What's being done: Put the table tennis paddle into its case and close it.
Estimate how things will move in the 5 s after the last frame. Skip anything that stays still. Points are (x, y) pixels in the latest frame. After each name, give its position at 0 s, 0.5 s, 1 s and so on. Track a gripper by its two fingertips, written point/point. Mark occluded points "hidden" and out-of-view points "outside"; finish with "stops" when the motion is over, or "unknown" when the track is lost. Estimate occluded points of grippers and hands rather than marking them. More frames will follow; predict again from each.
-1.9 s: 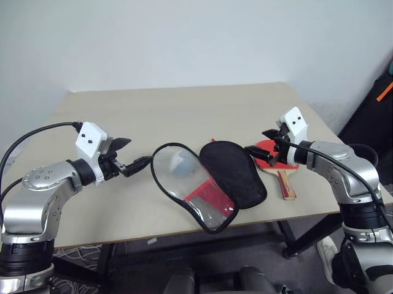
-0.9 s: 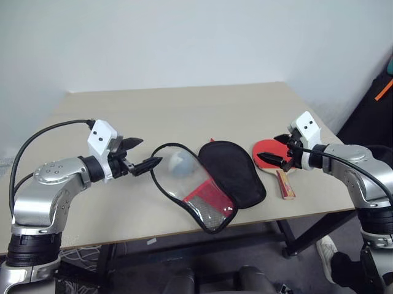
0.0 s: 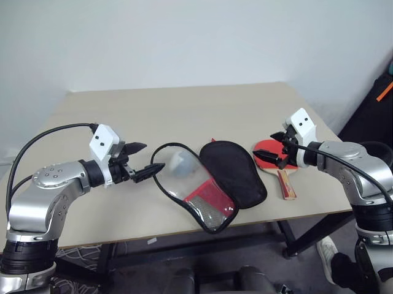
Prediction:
red table tennis paddle: (275, 164) (275, 164) (275, 164) (275, 160) (276, 143) (252, 152) (228, 164) (223, 165) stops
left gripper: (147, 145)/(166, 164) (153, 142)/(169, 163) (159, 147)/(171, 171) (162, 150)/(171, 174) (163, 148)/(172, 172) (162, 150)/(173, 174) (163, 153)/(173, 176) (162, 153)/(173, 177) (162, 153)/(173, 177) (162, 153)/(173, 177) (158, 151)/(170, 174)
right gripper: (270, 135)/(252, 152) (282, 143)/(264, 161) (288, 156)/(276, 174) (284, 170)/(272, 179) (284, 159)/(274, 162) (264, 167)/(255, 171) (243, 177)/(235, 183) (239, 179)/(231, 185) (238, 178)/(233, 187) (239, 175)/(235, 187) (252, 161)/(238, 175)

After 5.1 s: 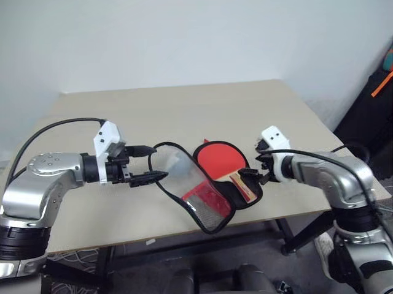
red table tennis paddle: (224, 167) (224, 167) (227, 167) (230, 168) (231, 168) (231, 168) (232, 168) (235, 168) (232, 169) (227, 176) (223, 193)
black and red paddle case: (205, 183) (205, 183) (210, 180) (227, 172) (233, 173) (233, 173) (235, 173) (238, 175) (234, 175) (229, 182) (223, 200)
blue plush zipper charm: (178, 164) (178, 164) (181, 164) (185, 162) (185, 161) (185, 161) (187, 161) (190, 161) (186, 161) (183, 163) (181, 166)
left gripper: (157, 150)/(169, 173) (136, 163)/(147, 181) (162, 172)/(166, 179) (203, 158)/(204, 164) (223, 187)/(225, 194) (221, 200)/(234, 213) (241, 202)/(246, 205) (249, 196)/(250, 198) (239, 196)/(240, 199) (226, 206)/(227, 210) (215, 227)/(216, 231)
right gripper: (255, 158)/(238, 171) (276, 136)/(262, 156) (275, 133)/(261, 153) (279, 133)/(264, 152) (282, 134)/(266, 152) (275, 136)/(259, 153) (273, 138)/(257, 154) (270, 139)/(254, 156) (269, 137)/(252, 154) (266, 136)/(249, 152) (262, 138)/(246, 154)

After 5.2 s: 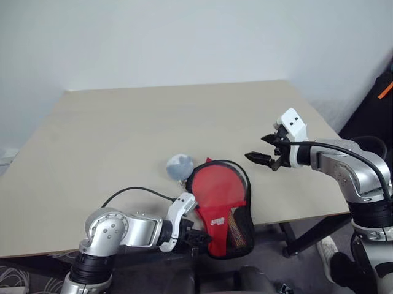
left gripper: (210, 236)/(212, 239) (209, 240)/(211, 244) (204, 235)/(211, 243) (220, 212)/(224, 216) (231, 203)/(232, 205) (232, 207)/(232, 210) (231, 208)/(231, 210) (229, 208)/(229, 210) stops
right gripper: (261, 138)/(244, 155) (258, 140)/(242, 155) (258, 140)/(242, 156) (246, 134)/(231, 151) (223, 133)/(209, 151) (197, 138)/(185, 156) (182, 147)/(171, 164) (180, 155)/(169, 169) (180, 159)/(173, 166) (179, 160)/(174, 166) (181, 156)/(176, 161)

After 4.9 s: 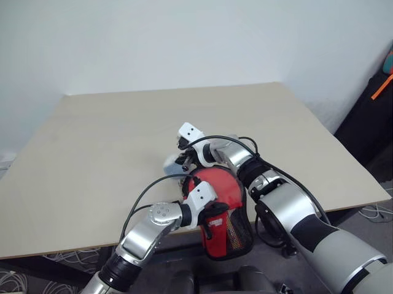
red table tennis paddle: (217, 203) (218, 203) (218, 202) (219, 200) (219, 200) (217, 200) (217, 200) (219, 200) (220, 200) (223, 200) (224, 200)
black and red paddle case: (218, 211) (218, 211) (219, 210) (220, 208) (220, 208) (219, 208) (219, 208) (220, 208) (222, 208) (224, 208) (226, 208)
blue plush zipper charm: (176, 167) (184, 161) (190, 156) (196, 153) (196, 152) (199, 146) (216, 144) (235, 151) (254, 159) (267, 171) (271, 177)
left gripper: (228, 205)/(229, 208) (229, 205)/(229, 207) (230, 203)/(230, 205) (231, 200)/(231, 203) (230, 199)/(231, 202) (228, 200)/(229, 202) (229, 200)/(229, 202) stops
right gripper: (179, 157)/(175, 162) (186, 152)/(182, 156) (192, 147)/(188, 151) (197, 144)/(193, 148) (197, 143)/(193, 146) (201, 137)/(197, 141) (216, 137)/(213, 141) (236, 144)/(233, 148) (255, 151)/(252, 155) (272, 163)/(269, 167) (277, 171)/(275, 175)

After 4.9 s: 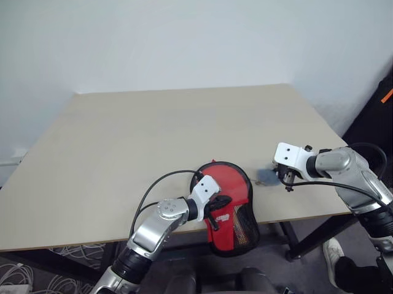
blue plush zipper charm: (271, 176) (271, 181) (274, 184) (277, 187) (274, 187) (282, 184) (282, 190) (281, 190) (278, 193) (279, 199) (285, 211)
left gripper: (231, 198)/(232, 200) (231, 197)/(232, 199) (230, 196)/(230, 198) (228, 195)/(229, 197) (227, 194)/(227, 197) (226, 194)/(227, 196) (225, 194)/(226, 197) (225, 194)/(226, 197) (226, 194)/(226, 196) (225, 189)/(225, 191) (224, 187)/(225, 190)
right gripper: (277, 170)/(276, 174) (276, 178)/(274, 181) (280, 182)/(278, 186) (282, 184)/(280, 188) (279, 175)/(279, 192) (276, 165)/(273, 178) (280, 175)/(278, 190) (278, 178)/(276, 187) (277, 186)/(275, 193) (279, 194)/(278, 201) (285, 206)/(286, 212)

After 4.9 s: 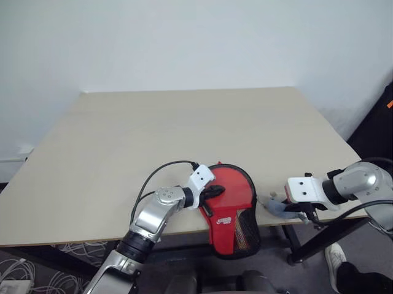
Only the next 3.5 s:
blue plush zipper charm: (284, 208) (291, 220) (291, 230) (288, 221) (282, 228) (274, 265) (274, 279) (276, 267)
right gripper: (283, 203)/(284, 209) (292, 217)/(295, 224) (293, 227)/(296, 235) (288, 212)/(290, 220) (283, 219)/(284, 226) (277, 264)/(280, 272) (279, 277)/(283, 287) (273, 251)/(276, 268)

